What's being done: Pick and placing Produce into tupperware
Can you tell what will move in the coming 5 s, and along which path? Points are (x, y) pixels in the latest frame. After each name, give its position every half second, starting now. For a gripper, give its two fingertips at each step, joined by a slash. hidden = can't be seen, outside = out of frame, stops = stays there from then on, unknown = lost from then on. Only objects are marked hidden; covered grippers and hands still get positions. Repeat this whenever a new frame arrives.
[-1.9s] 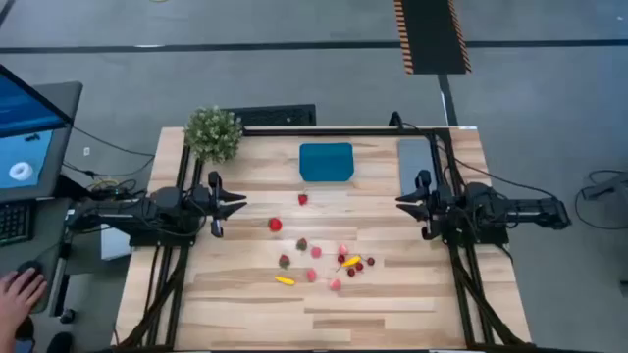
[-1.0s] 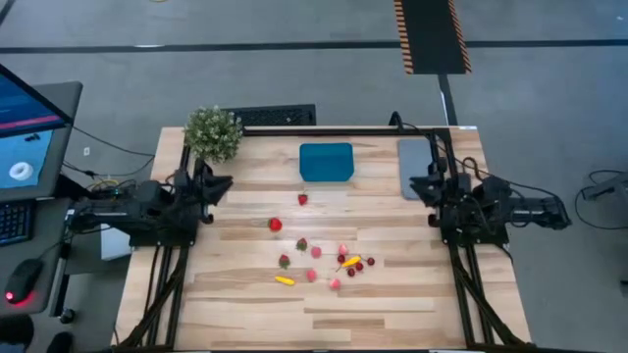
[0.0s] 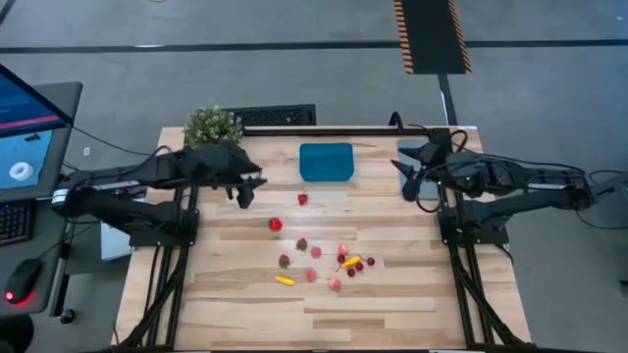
red strawberry: (275, 225) (275, 225) (275, 225) (275, 225) (276, 225) (278, 224) (292, 208) (305, 171) (311, 155) (319, 157) (320, 160)
robot's left gripper: (263, 172)/(268, 182) (269, 209)/(268, 221) (278, 213)/(274, 229) (278, 218)/(274, 234) (279, 220)/(276, 232) (279, 220)/(276, 231) (294, 204)/(292, 216) (312, 154)/(312, 166) (312, 149)/(312, 161) (321, 152)/(321, 162) (320, 155)/(320, 166)
robot's right gripper: (391, 161)/(398, 149) (383, 171)/(390, 157) (383, 177)/(389, 162) stops

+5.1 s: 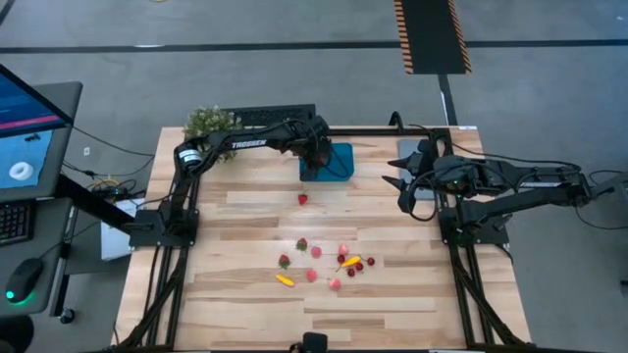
robot's left gripper: (319, 156)/(319, 166) (317, 158)/(316, 169) (315, 163)/(314, 173) (315, 162)/(314, 174) (321, 156)/(320, 171) (328, 149)/(327, 163) (308, 170)/(307, 185) (307, 204)/(307, 221) (306, 240)/(306, 258) (285, 244)/(288, 260) (287, 250)/(288, 266)

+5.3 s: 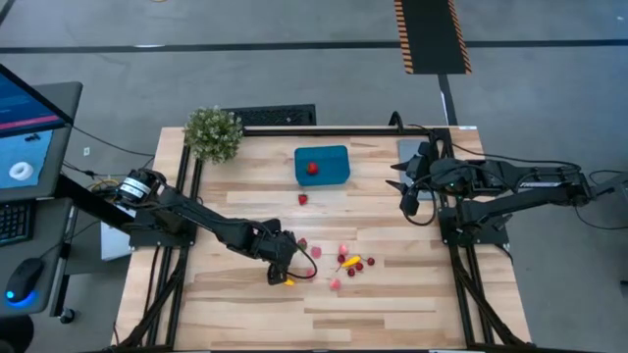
robot's left gripper: (287, 248)/(289, 263) (284, 252)/(286, 267) (285, 251)/(287, 267) (288, 254)/(290, 270) (287, 259)/(288, 266) (294, 251)/(294, 260) (315, 194)/(316, 203) (321, 159)/(324, 167) (317, 163)/(320, 171) (314, 162)/(317, 169) (317, 158)/(322, 168)

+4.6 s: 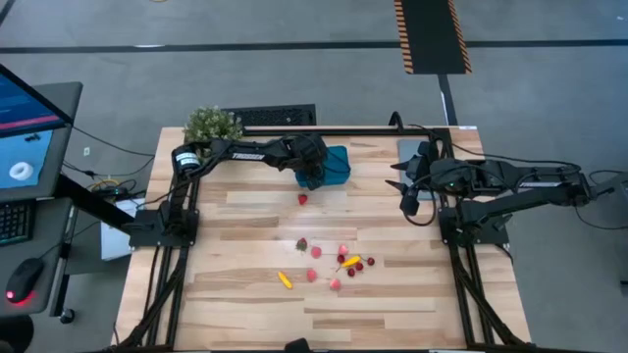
robot's left gripper: (314, 162)/(317, 168) (318, 156)/(324, 167) (327, 160)/(330, 173) (320, 202)/(321, 217) (312, 239)/(311, 255) (305, 239)/(305, 254) (304, 233)/(304, 248) (304, 238)/(303, 252) (305, 238)/(304, 251) (303, 242)/(303, 250) (311, 239)/(311, 246)

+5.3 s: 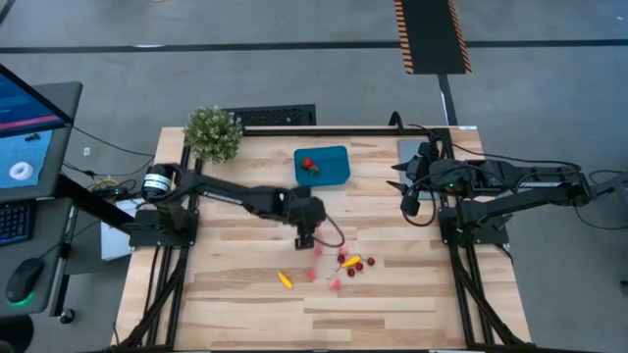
red-green strawberry: (316, 222) (320, 184) (323, 161) hidden hidden hidden hidden hidden (320, 166) hidden hidden
robot's left gripper: (316, 216)/(317, 223) (324, 163)/(326, 170) (324, 157)/(326, 164) (322, 158)/(324, 164) (323, 158)/(325, 164) (324, 159)/(326, 165) (323, 156)/(327, 168) (326, 160)/(330, 173) (338, 154)/(342, 167) (333, 172)/(335, 185) (308, 189)/(317, 200)

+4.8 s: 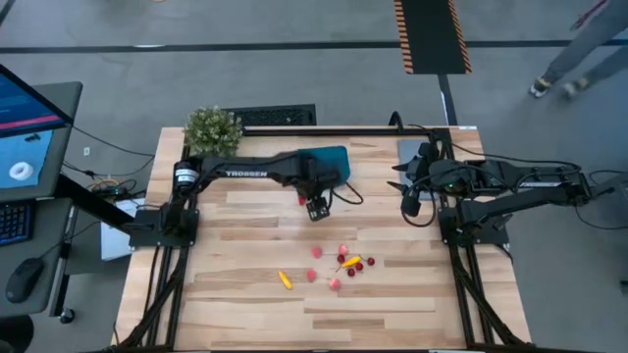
robot's left gripper: (313, 188)/(318, 201) (294, 192)/(305, 200) (294, 193)/(306, 200) (297, 193)/(309, 199) (298, 196)/(310, 202) (302, 197)/(309, 201) (304, 198)/(307, 200) (302, 197)/(310, 202) (306, 191)/(318, 199) (309, 192)/(317, 198) (311, 197)/(318, 202)

